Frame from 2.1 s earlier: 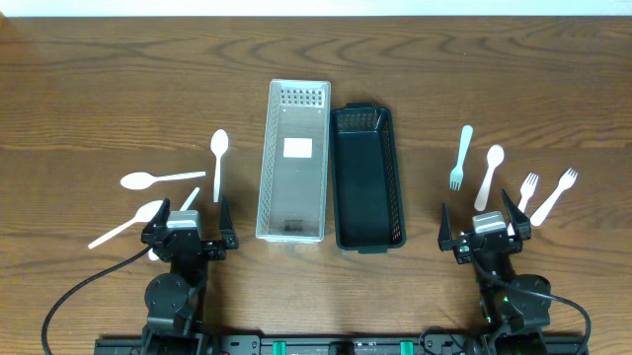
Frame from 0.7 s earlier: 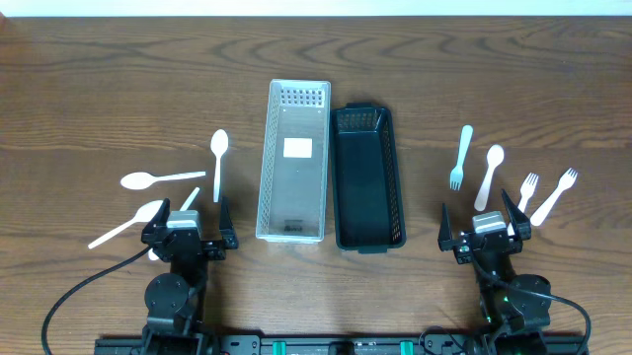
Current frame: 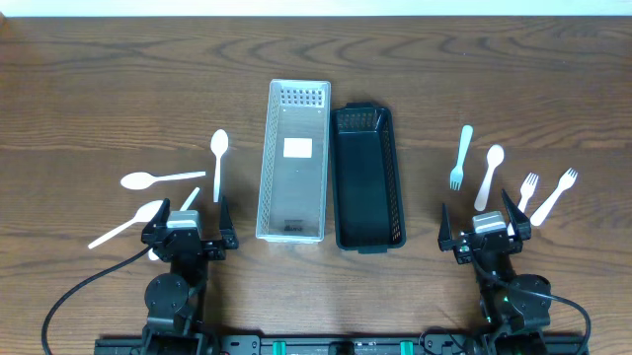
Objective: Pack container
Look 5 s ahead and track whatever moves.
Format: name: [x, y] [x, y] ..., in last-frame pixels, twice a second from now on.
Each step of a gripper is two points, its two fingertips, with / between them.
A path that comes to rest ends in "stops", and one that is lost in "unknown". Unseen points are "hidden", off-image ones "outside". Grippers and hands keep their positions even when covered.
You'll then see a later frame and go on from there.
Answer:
robot's left gripper: [168, 201]/[222, 200] [168, 201]/[222, 200] [172, 212]/[225, 210] [191, 210]/[242, 207] [203, 216]/[251, 212] stops
robot's right gripper: [445, 205]/[500, 192] [435, 208]/[488, 192] [440, 202]/[491, 192] [428, 201]/[466, 197] [429, 213]/[431, 213] [405, 212]/[410, 212] [417, 214]/[420, 214] [400, 218]/[402, 218] [391, 203]/[393, 203] [430, 189]/[447, 192] [460, 122]/[503, 132]

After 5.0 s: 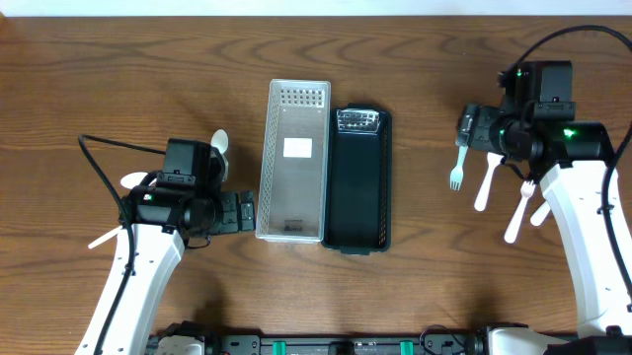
light blue plastic fork: [461, 158] [461, 158] [461, 158] [461, 158] [461, 157] [460, 157] [447, 128] [399, 129] [352, 163] [343, 184] [345, 185]
robot's right gripper: [460, 122]/[503, 132] [452, 130]/[493, 147] [436, 148]/[475, 163] [443, 151]/[472, 163] [454, 157]/[463, 161] [457, 158]/[459, 159] [453, 147]/[456, 147] [376, 130]/[379, 130] [353, 162]/[367, 160] [366, 136]/[383, 135] [504, 120]/[527, 133]

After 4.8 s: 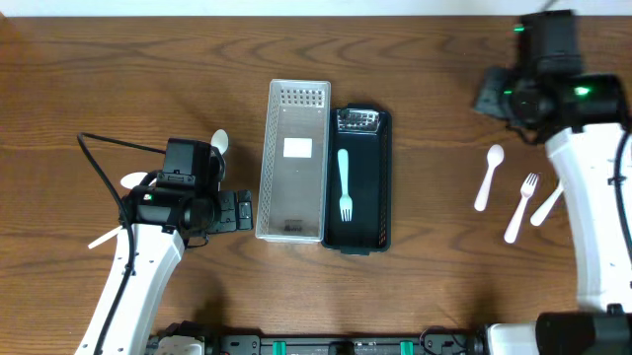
white wide-handled spoon: [489, 177] [489, 177] [489, 177] [489, 177] [489, 177] [490, 177] [484, 177] [438, 128] [385, 169] [363, 188] [366, 188]
robot's right gripper: [483, 91]/[509, 102] [494, 145]/[518, 158] [481, 149]/[510, 165] [479, 146]/[512, 163] [482, 151]/[512, 164] [490, 155]/[503, 161] [488, 159]/[500, 165] [438, 94]/[452, 98] [359, 141]/[373, 143] [351, 155]/[374, 156] [407, 102]/[441, 109]

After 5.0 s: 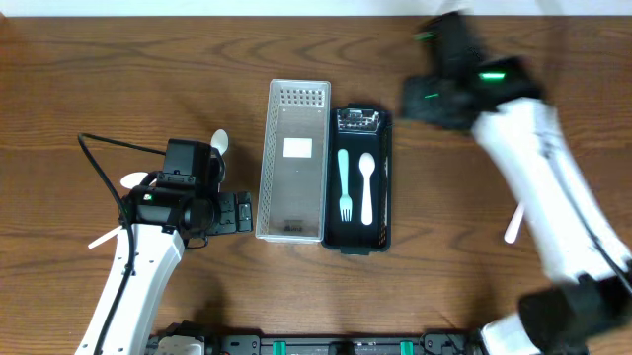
white plastic fork: [521, 208] [521, 208] [521, 208] [521, 208] [517, 207] [514, 206] [472, 173] [420, 132] [371, 155] [356, 172] [354, 175]
robot's right gripper: [407, 102]/[441, 109] [552, 140]/[593, 172] [511, 173]/[549, 200] [497, 186]/[533, 211] [506, 194]/[524, 206] [511, 198]/[518, 202] [507, 197]/[508, 197] [440, 126]/[441, 126] [364, 144]/[365, 144] [346, 157]/[367, 156] [496, 86]/[524, 100]

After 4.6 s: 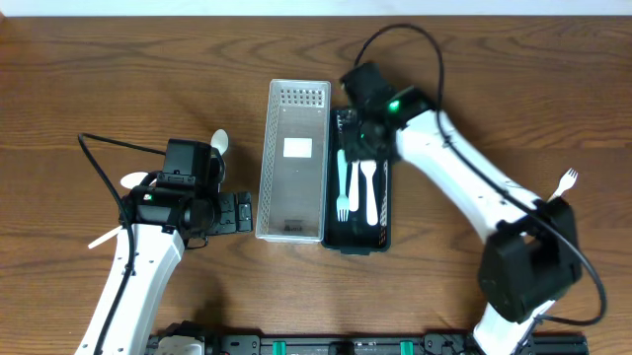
white plastic fork: [554, 197] [554, 197] [554, 197] [554, 197] [554, 197] [553, 197] [552, 198] [550, 198] [517, 152] [408, 152] [365, 178]
robot's right gripper: [349, 150]/[371, 149] [538, 94]/[568, 114] [574, 148]/[605, 179] [561, 159]/[593, 187] [556, 161]/[588, 190] [550, 165]/[582, 193] [560, 175]/[571, 184] [561, 178]/[569, 184] [535, 137]/[543, 143] [396, 115]/[407, 116] [358, 152]/[367, 153]

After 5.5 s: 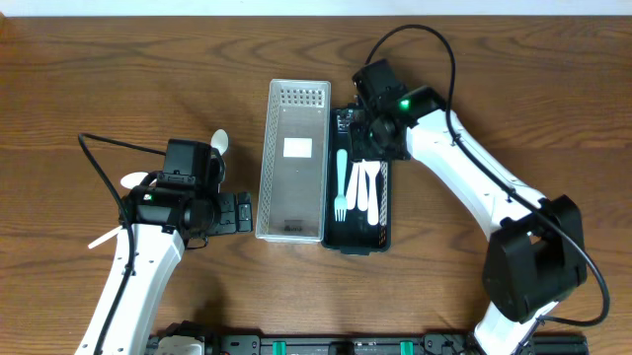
white thin-handled spoon: [218, 166] [218, 166] [218, 166] [218, 166] [218, 166] [218, 166] [218, 166] [218, 166] [222, 164] [253, 158] [284, 151]
robot's left gripper: [199, 218]/[248, 215] [179, 196]/[233, 190] [174, 131]/[230, 129] [176, 139]/[225, 135] [186, 152]/[231, 150] [192, 163]/[235, 161] [194, 166]/[236, 164] [205, 167]/[226, 166] [214, 167]/[216, 166] [213, 170]/[215, 170] [273, 142]/[274, 142]
robot's right gripper: [352, 151]/[374, 150] [434, 111]/[488, 126] [443, 147]/[492, 162] [474, 143]/[522, 163] stops

